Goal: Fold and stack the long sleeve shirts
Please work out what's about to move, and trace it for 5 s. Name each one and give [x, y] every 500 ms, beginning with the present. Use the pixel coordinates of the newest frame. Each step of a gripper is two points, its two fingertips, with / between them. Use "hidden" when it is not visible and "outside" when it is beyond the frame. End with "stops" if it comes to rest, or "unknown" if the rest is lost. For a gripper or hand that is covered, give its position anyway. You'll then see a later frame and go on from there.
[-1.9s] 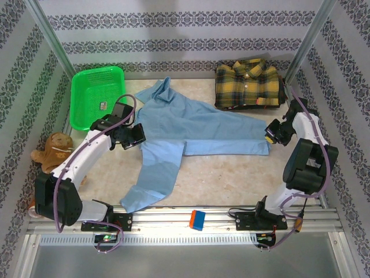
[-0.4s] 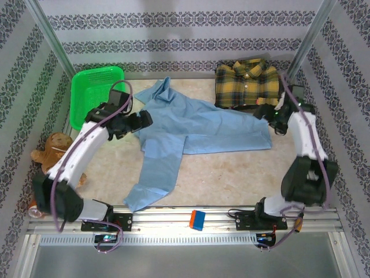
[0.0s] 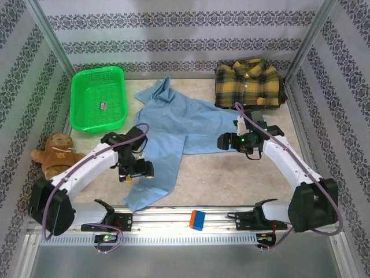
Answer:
light blue long sleeve shirt: [184, 136] [184, 136] [184, 136] [185, 134] [187, 131] [191, 126] stops
robot's left gripper: [132, 179]/[149, 177] [144, 184]/[158, 185] [148, 189]/[158, 191] [152, 187]/[154, 188] [155, 156]/[156, 156] [164, 110]/[165, 110] [165, 105]/[165, 105] [194, 154]/[208, 148] [165, 129]/[175, 126] [164, 142]/[172, 142] [170, 144]/[173, 144]
robot's right gripper: [220, 145]/[236, 148] [218, 144]/[234, 146] [218, 144]/[233, 146] [219, 143]/[234, 146] [218, 144]/[234, 147] [220, 142]/[236, 146] [222, 141]/[237, 145] [230, 144]/[245, 150] [206, 155]/[221, 161] [206, 158]/[221, 164] [211, 155]/[225, 162]

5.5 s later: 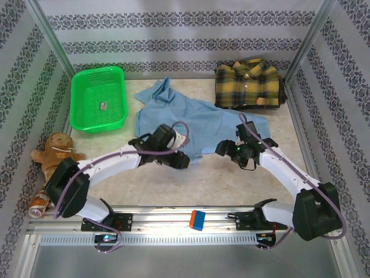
robot's left gripper: [185, 162]/[189, 163] [167, 155]/[181, 157] [137, 127]/[155, 124] [131, 131]/[148, 128] [146, 137]/[161, 128] [156, 129]/[166, 121] [139, 130]/[150, 119] [139, 145]/[149, 134] [155, 128]/[163, 120] [154, 137]/[159, 131] [152, 139]/[157, 133]
robot's right gripper: [218, 152]/[232, 159] [210, 171]/[224, 179] [193, 174]/[204, 181] [206, 166]/[206, 166] [234, 140]/[234, 140] [236, 131]/[236, 131] [211, 100]/[211, 100] [183, 43]/[183, 43] [178, 58]/[178, 58] [213, 104]/[213, 104] [234, 130]/[234, 130]

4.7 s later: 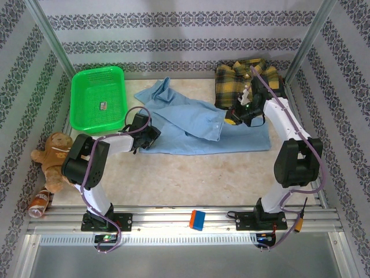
light blue long sleeve shirt: [194, 124] [194, 125] [194, 125] [194, 125] [194, 125] [194, 125] [189, 130] [186, 140] [186, 152] [187, 154] [188, 154]
robot's left gripper: [153, 139]/[157, 134] [151, 139]/[156, 133] [155, 119]/[160, 112] [175, 120]/[181, 114] [170, 124]/[177, 119] [167, 130]/[174, 126] [163, 140]/[170, 135] [155, 154]/[163, 149] [153, 151]/[166, 143] [158, 101]/[172, 98] [160, 104]/[170, 105]
robot's right gripper: [224, 120]/[224, 120] [245, 133]/[246, 133] [252, 136]/[252, 136] [256, 133]/[256, 133] [257, 129]/[257, 129] [255, 132]/[265, 132] [238, 141]/[247, 144] [243, 158]/[251, 163] [250, 166]/[261, 174] [229, 133]/[244, 138] [219, 138]/[232, 141]

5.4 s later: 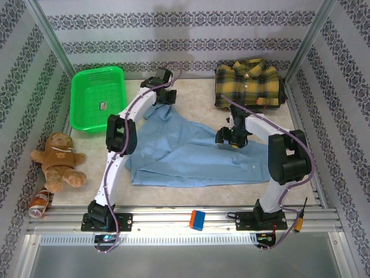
light blue long sleeve shirt: [188, 155] [195, 140] [197, 141] [196, 142] [193, 142] [193, 142] [195, 140] [192, 139] stops
robot's left gripper: [170, 100]/[171, 100] [172, 62]/[173, 62] [153, 88]/[167, 83] [149, 137]/[163, 133] [146, 146]/[159, 142] [145, 147]/[158, 143] [143, 152]/[156, 148] [142, 153]/[156, 149] [169, 138]/[184, 135] [170, 155]/[184, 151] [170, 155]/[184, 151]
robot's right gripper: [219, 142]/[231, 146] [222, 145]/[234, 148] [230, 135]/[243, 140] [237, 125]/[249, 128] [215, 126]/[225, 127] [215, 129]/[216, 129] [230, 110]/[230, 110] [223, 106]/[232, 105] [239, 117]/[246, 120] [237, 127]/[241, 129] [236, 130]/[242, 132]

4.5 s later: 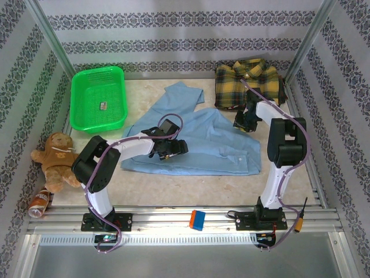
light blue long sleeve shirt: [191, 140] [191, 140] [188, 142] [188, 142] [186, 145] [188, 147] [191, 149] stops
robot's left gripper: [170, 155]/[184, 151] [170, 155]/[184, 151] [167, 158]/[180, 155] [164, 160]/[178, 158] [162, 146]/[178, 143] [134, 162]/[150, 157] [147, 174]/[163, 169] [140, 113]/[155, 105] [149, 104]/[160, 102] [153, 104]/[163, 103] [160, 105]/[161, 105]
robot's right gripper: [237, 127]/[241, 129] [236, 130]/[242, 132] [244, 130]/[244, 130] [247, 114]/[247, 114] [242, 116]/[251, 120] [229, 155]/[238, 159] [246, 158]/[256, 162] [243, 136]/[258, 141] [239, 126]/[255, 130] [247, 126]/[264, 130] [258, 128]/[273, 133]

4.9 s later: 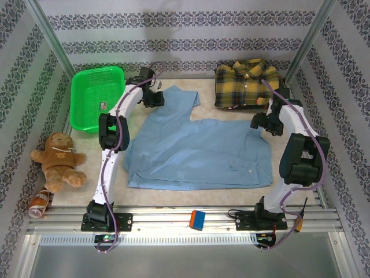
robot's left gripper: [160, 105]/[161, 105] [158, 102]/[159, 102] [159, 101]/[159, 101] [160, 101]/[160, 101] [159, 102]/[159, 102] [156, 99]/[157, 99] [150, 98]/[150, 98] [148, 99]/[148, 99] [154, 105]/[154, 106] [141, 126]/[142, 126] [140, 140]/[141, 140]
robot's right gripper: [255, 127]/[271, 132] [258, 123]/[269, 127] [257, 121]/[265, 124] [256, 121]/[262, 124] [259, 122]/[259, 122] [261, 120]/[262, 120] [263, 121]/[263, 121] [266, 120]/[266, 120] [266, 128]/[266, 128] [265, 139]/[265, 139] [264, 149]/[264, 149]

